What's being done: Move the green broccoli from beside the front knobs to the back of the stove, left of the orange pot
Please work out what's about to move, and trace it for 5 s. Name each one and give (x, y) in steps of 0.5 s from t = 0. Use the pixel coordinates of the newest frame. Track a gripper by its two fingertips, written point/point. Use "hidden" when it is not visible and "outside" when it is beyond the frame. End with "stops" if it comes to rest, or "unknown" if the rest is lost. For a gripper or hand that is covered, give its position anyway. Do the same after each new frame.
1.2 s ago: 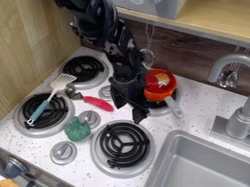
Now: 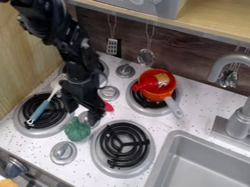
green broccoli: (77, 130) (77, 130) (77, 130) (79, 131) (81, 133) (85, 123) (94, 109) (104, 92) (109, 85) (113, 78) (115, 77)
black robot gripper: (70, 112)/(92, 126) (64, 113)/(85, 126) (67, 120)/(87, 130) (71, 124)/(86, 132) (74, 128)/(83, 132) (79, 119)/(87, 124) (88, 103)/(97, 109) (101, 89)/(108, 93) (105, 82)/(113, 86) (110, 75)/(117, 79) (101, 74)/(115, 81)

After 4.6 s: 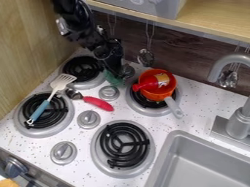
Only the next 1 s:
black robot gripper: (111, 73)/(118, 78) (99, 74)/(114, 82) (88, 75)/(109, 87)

